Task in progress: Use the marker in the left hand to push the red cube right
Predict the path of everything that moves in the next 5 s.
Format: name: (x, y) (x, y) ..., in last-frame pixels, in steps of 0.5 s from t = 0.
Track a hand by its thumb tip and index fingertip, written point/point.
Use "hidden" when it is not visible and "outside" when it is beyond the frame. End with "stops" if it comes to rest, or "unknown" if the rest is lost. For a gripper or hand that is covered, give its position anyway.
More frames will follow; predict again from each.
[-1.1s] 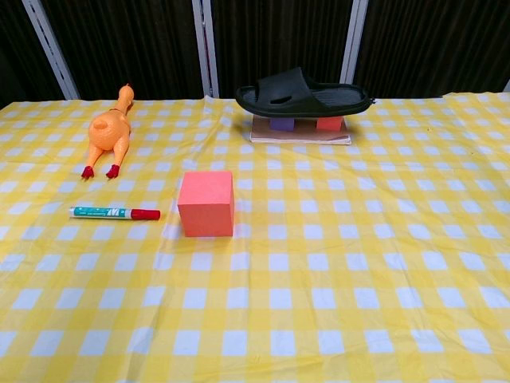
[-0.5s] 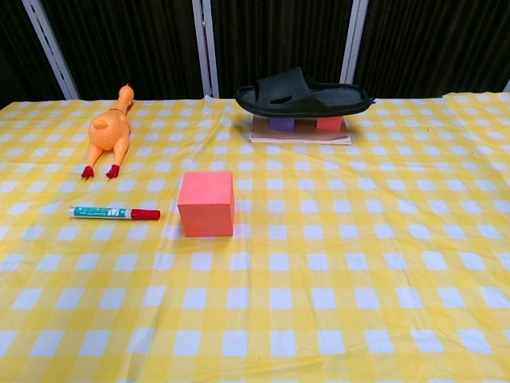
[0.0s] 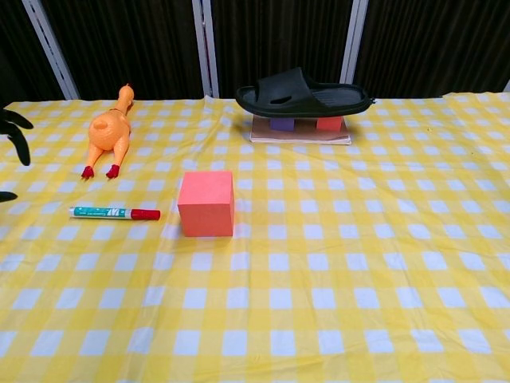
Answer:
teal marker with red cap: (115, 213) (115, 213) (115, 213) (114, 212) (112, 201) (140, 206) (178, 210) (195, 206) (198, 202) (234, 209) (269, 215)
large red cube: (206, 203) (206, 203) (206, 203) (206, 203) (206, 203) (223, 205) (251, 207) (268, 209) (273, 209) (308, 215) (345, 223)
left robot hand: (16, 196)/(26, 164) (66, 209)/(73, 184) (93, 223)/(98, 202) (97, 221)/(99, 208) (94, 210)/(95, 197) (124, 215)/(125, 202) (165, 219)/(167, 206) (176, 214)/(178, 201) (181, 210)/(182, 198) (215, 218)/(217, 204) (247, 224)/(250, 210)

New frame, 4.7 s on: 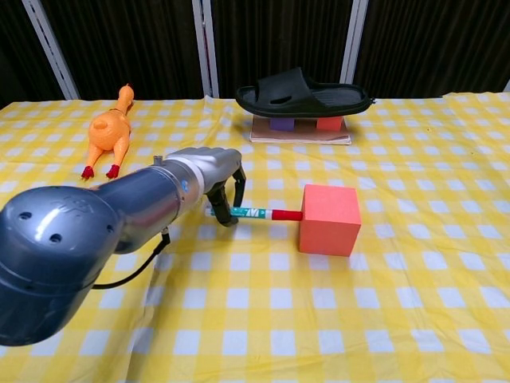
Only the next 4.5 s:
teal marker with red cap: (254, 213) (279, 217) (274, 213) (302, 218) (286, 207) (236, 193) (142, 186) (107, 203) (105, 215) (105, 215)
large red cube: (329, 219) (355, 225) (355, 225) (380, 227) (391, 231) (397, 233) stops
left robot hand: (233, 222)/(236, 208) (257, 226)/(260, 211) (253, 222)/(256, 207) (278, 227)/(282, 211) (263, 216)/(267, 201) (215, 201)/(218, 187) (121, 194)/(124, 180) (78, 204)/(89, 176) (69, 209)/(89, 168) outside

